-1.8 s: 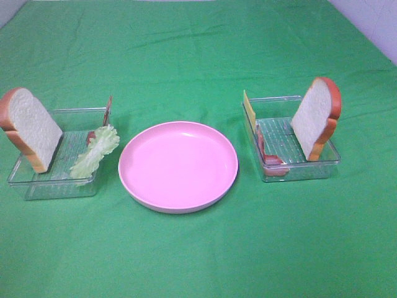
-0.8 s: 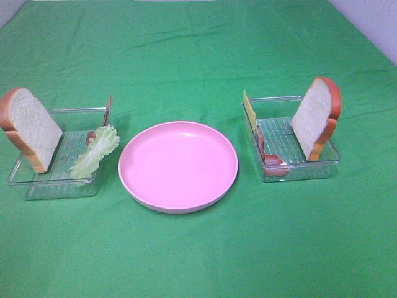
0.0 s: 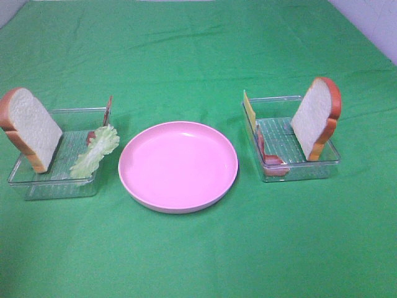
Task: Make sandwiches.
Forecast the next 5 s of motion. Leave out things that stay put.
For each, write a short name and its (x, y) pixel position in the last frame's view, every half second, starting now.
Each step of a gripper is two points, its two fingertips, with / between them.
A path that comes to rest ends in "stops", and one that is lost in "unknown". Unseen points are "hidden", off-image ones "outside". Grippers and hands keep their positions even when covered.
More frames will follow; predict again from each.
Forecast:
white bread slice: (31, 129) (31, 129) (31, 129) (30, 104) (29, 75) (27, 45) (132, 57) (194, 135) (190, 157) (181, 166) (179, 168)
left gripper: outside outside (4, 117)/(22, 110) (3, 93)/(19, 86) (1, 65)/(16, 57) (0, 38)/(13, 28) (108, 51)/(122, 39) (175, 130)/(189, 121) (168, 138)/(189, 130) (145, 117)/(184, 109) (95, 109)/(144, 110)

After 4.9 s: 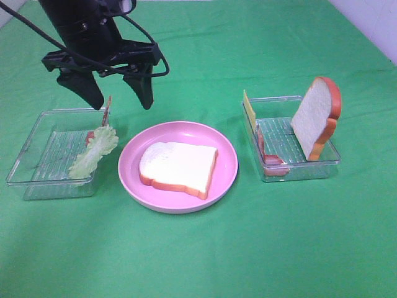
pale green lettuce leaf: (95, 151) (95, 151) (95, 151) (95, 151) (92, 152) (92, 151) (107, 139) (167, 129) (190, 144) (179, 155) (170, 161)
left gripper: (99, 109)/(148, 109) (76, 112)/(125, 120) (83, 140)/(128, 158) (83, 148)/(120, 164) (93, 152)/(104, 159) (95, 150)/(101, 156) (104, 133)/(110, 138) (156, 119)/(162, 121) (175, 136)/(180, 138) (160, 141)/(173, 145) (147, 120)/(181, 124)

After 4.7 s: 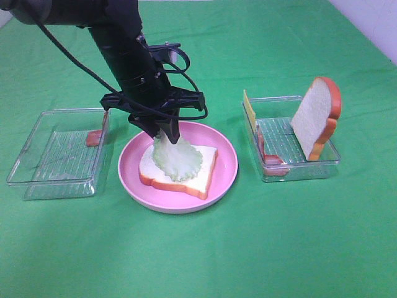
pale green lettuce leaf: (176, 156) (167, 163) stops
bacon strip: (102, 125) (102, 125) (102, 125) (102, 125) (102, 125) (101, 125) (105, 121) (123, 103) (166, 120) (197, 149) (179, 161)
left gripper: (156, 139)/(174, 143) (142, 111)/(184, 114) (109, 65)/(154, 73) (67, 84)/(113, 87) (76, 112)/(114, 116) (89, 114)/(110, 116) (103, 106)/(111, 107) (119, 85)/(125, 86) (158, 100)/(163, 102) (181, 130)/(186, 131) (154, 130)/(168, 133)

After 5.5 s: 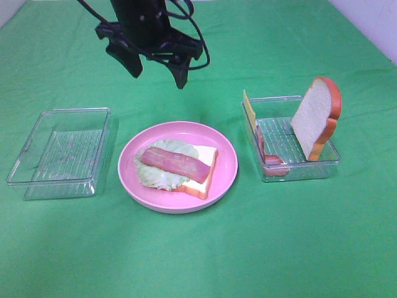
bacon strip: (268, 156) (268, 156) (268, 156) (268, 156) (268, 156) (268, 156) (268, 156) (268, 156) (268, 156) (268, 156) (266, 133)
left gripper: (136, 77)/(181, 88) (66, 42)/(108, 52) (6, 12)/(45, 20) outside outside outside outside outside outside outside outside
right gripper: outside outside outside outside outside (358, 70)/(385, 77) (285, 64)/(329, 64) (242, 105)/(283, 101) (248, 127)/(272, 123) (254, 144)/(263, 141) (264, 122)/(268, 122)

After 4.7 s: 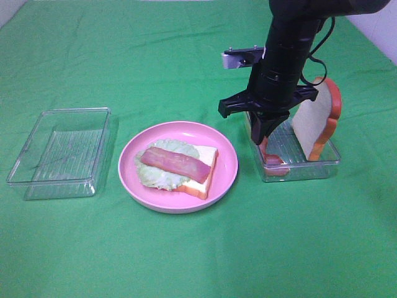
bacon strip: (268, 156) (242, 125) (194, 123) (150, 141) (158, 153) (169, 161) stops
yellow cheese slice: (249, 115) (249, 115) (249, 115) (249, 115) (249, 115) (249, 115) (249, 115) (249, 115) (249, 115) (250, 116) (250, 105)
right gripper: (256, 144)/(261, 142) (242, 109)/(246, 110) (194, 101)/(199, 103) (146, 122)/(150, 125) (175, 137)/(179, 137) (177, 137)/(213, 125) (209, 111)/(247, 97) (237, 99)/(271, 90) (239, 113)/(262, 106) (246, 120)/(256, 117) (249, 106)/(254, 104)

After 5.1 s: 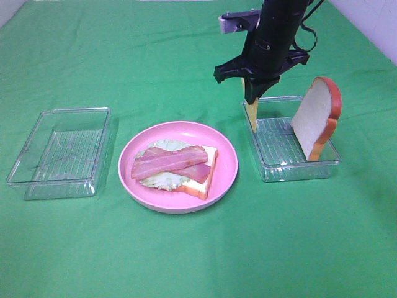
yellow cheese slice: (250, 103) (200, 103) (164, 119) (161, 157) (172, 163) stops
white bread slice: (317, 118) (317, 118) (317, 118) (317, 118) (317, 118) (317, 118) (317, 118) (317, 118) (317, 118) (296, 107) (267, 92)
right gripper: (249, 104)/(254, 102) (201, 98)/(206, 99) (167, 111)/(172, 114) (165, 145)/(173, 147) (182, 140)/(207, 135) (222, 98)/(252, 89) (276, 80)/(313, 71) (309, 89)/(349, 85) (313, 106)/(344, 104) (296, 98)/(321, 98) (274, 82)/(294, 83)

